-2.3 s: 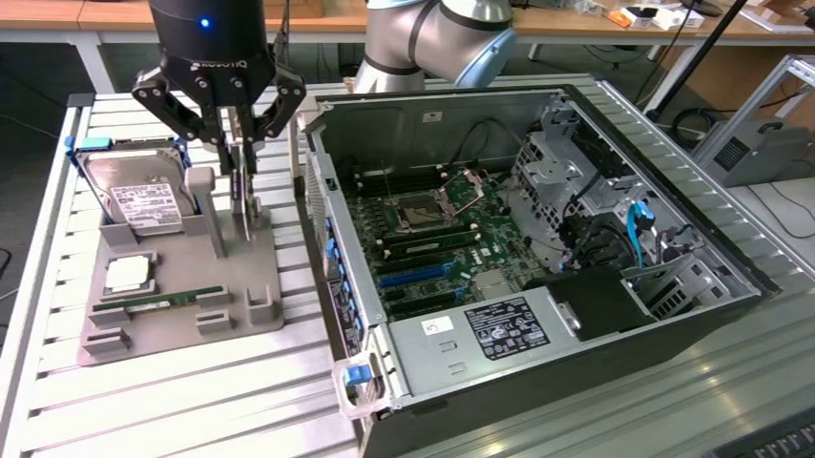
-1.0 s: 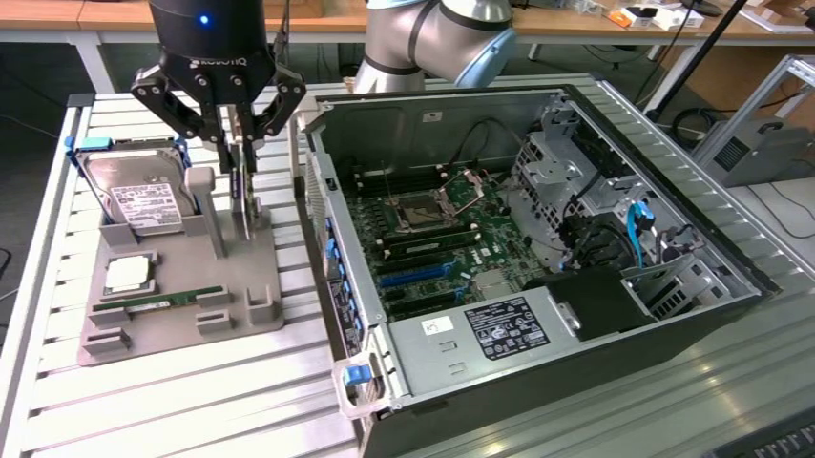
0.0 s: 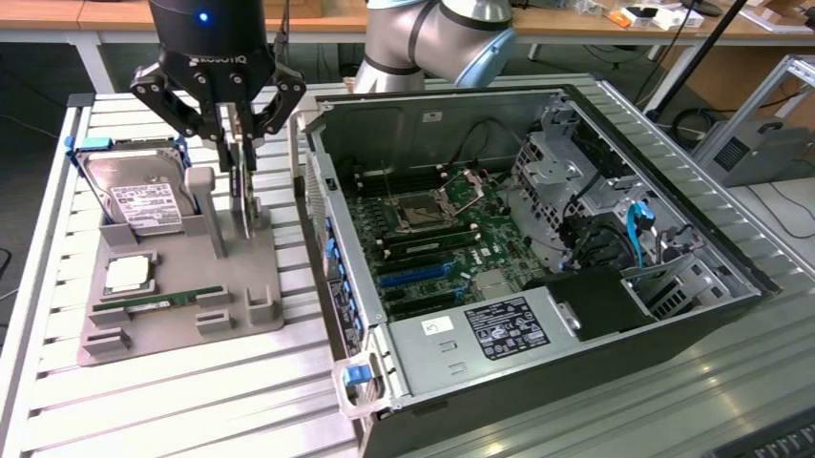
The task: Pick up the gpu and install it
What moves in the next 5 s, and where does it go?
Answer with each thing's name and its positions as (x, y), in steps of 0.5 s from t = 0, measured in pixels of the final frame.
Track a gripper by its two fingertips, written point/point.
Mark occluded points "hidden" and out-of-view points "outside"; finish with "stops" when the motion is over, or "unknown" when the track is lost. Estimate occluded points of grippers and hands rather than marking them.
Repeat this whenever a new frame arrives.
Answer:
graphics card: (241, 177) (240, 176) (240, 175) (239, 174) (239, 174) (239, 172) (238, 165) (237, 160) (237, 156) stops
gripper: (247, 162)/(229, 163) (247, 161)/(229, 162) (247, 160)/(228, 161) (247, 159)/(228, 160) (247, 157)/(228, 158) (246, 156)/(227, 157) (245, 150)/(226, 151) (244, 142)/(224, 142) stops

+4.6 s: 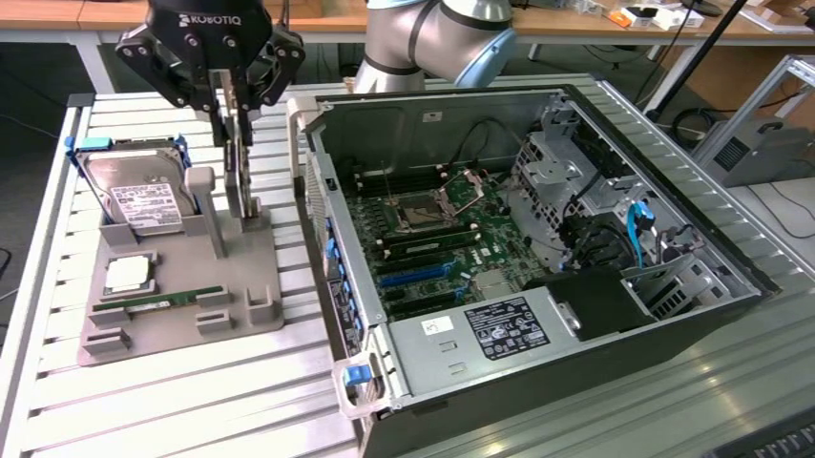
graphics card: (236, 154) (236, 153) (236, 151) (235, 149) (234, 148) (234, 146) (234, 144) (234, 143) (234, 141) stops
gripper: (243, 137)/(223, 138) (243, 136)/(223, 136) (242, 134)/(223, 135) (242, 133)/(222, 133) (242, 131)/(222, 131) (242, 129)/(222, 130) (241, 127)/(221, 128) (241, 126)/(221, 126) (241, 124)/(220, 125) stops

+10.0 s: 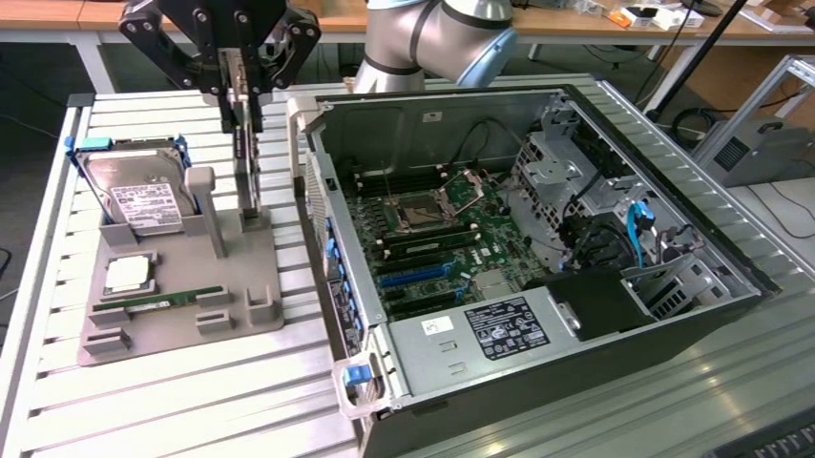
graphics card: (246, 141) (248, 141) (251, 141) (253, 141) (256, 141) (259, 140) (261, 140) (264, 139) (267, 139) stops
gripper: (253, 124)/(232, 124) (255, 124)/(234, 124) (258, 123)/(237, 124) (261, 123)/(241, 124) (264, 123)/(243, 124) (266, 123)/(246, 123) (268, 123)/(248, 123) (271, 122)/(251, 123) (275, 122)/(255, 123) stops

